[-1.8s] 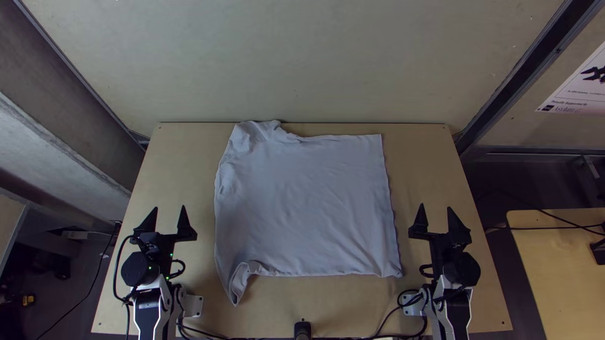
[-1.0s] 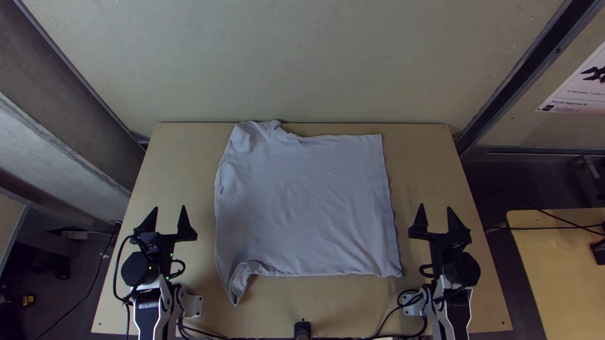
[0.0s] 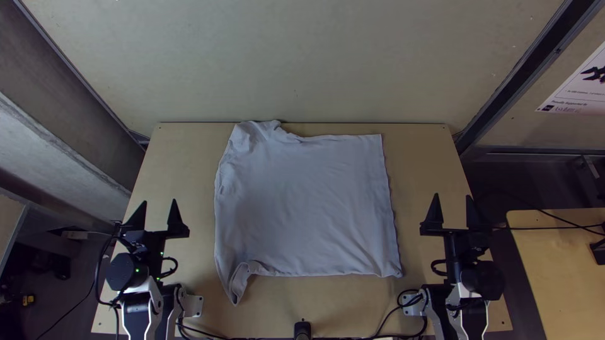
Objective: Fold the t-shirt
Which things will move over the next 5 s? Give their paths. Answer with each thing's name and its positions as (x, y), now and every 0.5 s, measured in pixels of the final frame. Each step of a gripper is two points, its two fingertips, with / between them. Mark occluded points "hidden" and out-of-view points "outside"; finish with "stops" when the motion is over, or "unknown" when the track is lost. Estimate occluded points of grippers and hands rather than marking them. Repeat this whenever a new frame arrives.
robot's left gripper: (147, 200)/(179, 198) (129, 170)/(165, 169) (123, 121)/(160, 121) (143, 79)/(177, 79) (184, 81)/(211, 83) (211, 97)/(235, 99) (222, 118)/(243, 120) (226, 125)/(246, 127) stops
robot's right gripper: (434, 192)/(467, 194) (451, 164)/(489, 166) (454, 116)/(494, 119) (427, 89)/(463, 90) (407, 87)/(437, 88) (394, 99)/(420, 103) (391, 102)/(415, 109) (386, 108)/(409, 118) (383, 110)/(404, 119) (371, 126)/(391, 134) (368, 133)/(388, 141)

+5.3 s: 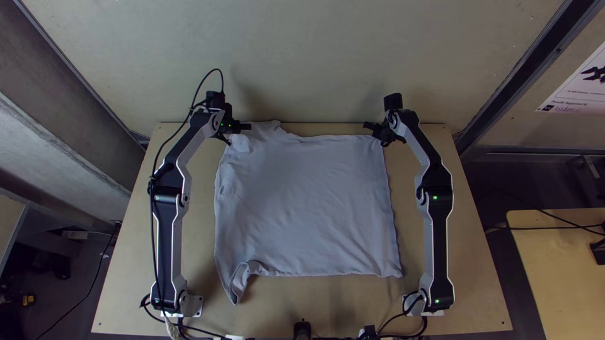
light grey t-shirt: (301, 206) (301, 208) (302, 210) (302, 212) (303, 220) stops
robot's left gripper: (226, 127)/(247, 127) (217, 121)/(239, 122) (224, 129)/(224, 129) (218, 143)/(218, 143) (211, 164)/(211, 164) (220, 187)/(220, 187) (206, 192)/(230, 192) (200, 214)/(225, 215) (198, 255)/(224, 261) (198, 272)/(224, 279) (204, 272)/(229, 281)
robot's right gripper: (368, 132)/(388, 140) (371, 132)/(391, 138) (378, 128)/(399, 134) (381, 139)/(404, 145) (380, 157)/(404, 162) (381, 176)/(404, 181) (389, 182)/(413, 186) (405, 174)/(433, 180) (406, 181)/(433, 189) stops

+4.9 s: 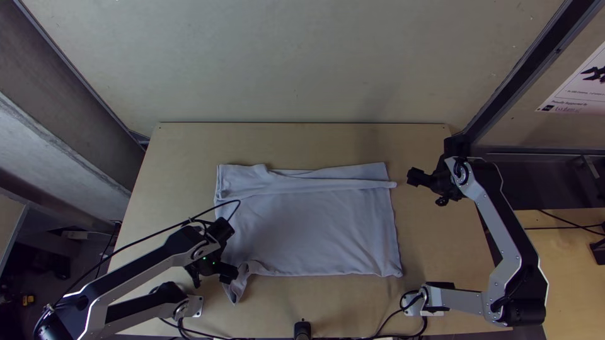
light grey t-shirt: (303, 224) (303, 224) (303, 223) (303, 223) (303, 223) (302, 218) (301, 208) (300, 197) (301, 194) stops
robot's left gripper: (204, 272)/(229, 280) (210, 268)/(234, 279) (204, 258)/(229, 263) (202, 256)/(228, 261) (201, 252)/(227, 257) (196, 242)/(222, 246) (190, 234)/(216, 237) (188, 206)/(214, 211) (198, 189)/(222, 195) (209, 174)/(232, 182) (216, 174)/(237, 181)
robot's right gripper: (410, 181)/(436, 190) (407, 206)/(434, 214) (389, 260)/(417, 262) (383, 272)/(410, 275) (379, 271)/(405, 275) (380, 260)/(405, 264) (387, 231)/(412, 236) (384, 204)/(409, 208) (378, 183)/(402, 187) (372, 172)/(396, 176) (371, 175)/(393, 179)

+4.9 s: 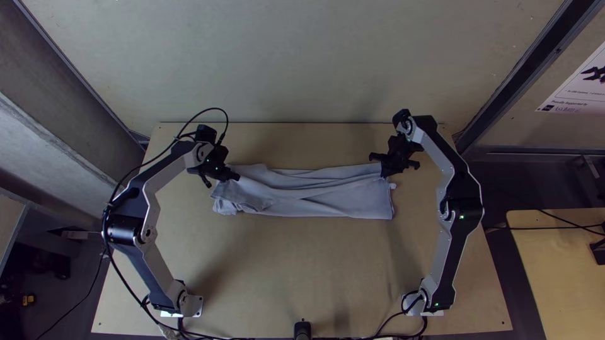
light grey t-shirt: (303, 191) (305, 190) (305, 190) (305, 190) (305, 190) (306, 190) (285, 191) (246, 191) (204, 191) (216, 188) (231, 190)
robot's left gripper: (215, 174)/(236, 181) (213, 173)/(234, 179) (201, 188)/(219, 182) (203, 198)/(213, 184) (224, 194)/(235, 182) (241, 191)/(256, 183) (216, 198)/(236, 192) (153, 187)/(177, 185) (119, 179)/(147, 183) (150, 160)/(177, 175) (199, 165)/(221, 183)
robot's right gripper: (371, 174)/(393, 178) (386, 170)/(409, 174) (411, 150)/(438, 156) (428, 152)/(456, 161) (426, 165)/(454, 173) (427, 166)/(456, 175) (426, 169)/(454, 178) (420, 173)/(447, 182) (414, 174)/(441, 183) (419, 173)/(446, 183) (424, 174)/(451, 184)

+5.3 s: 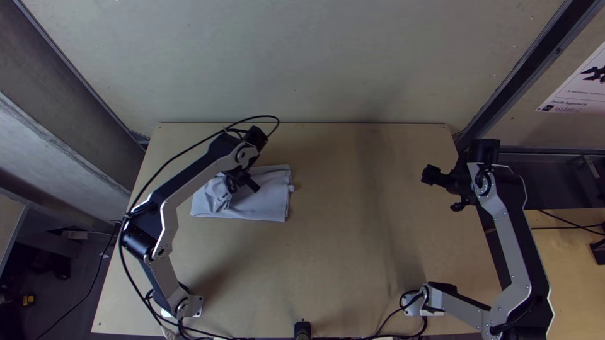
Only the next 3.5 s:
robot's left gripper: (221, 169)/(241, 186) (271, 181)/(293, 191) (301, 175)/(324, 177) (239, 136)/(266, 140) (129, 108)/(165, 111) (110, 150)/(152, 153) (132, 190)/(170, 192) (159, 205)/(190, 207)
robot's right gripper: (424, 175)/(451, 185) (417, 185)/(444, 194) (410, 188)/(437, 196) (439, 130)/(472, 137) (476, 94)/(517, 101) (480, 154)/(523, 157) (451, 197)/(489, 200) (423, 204)/(453, 208)

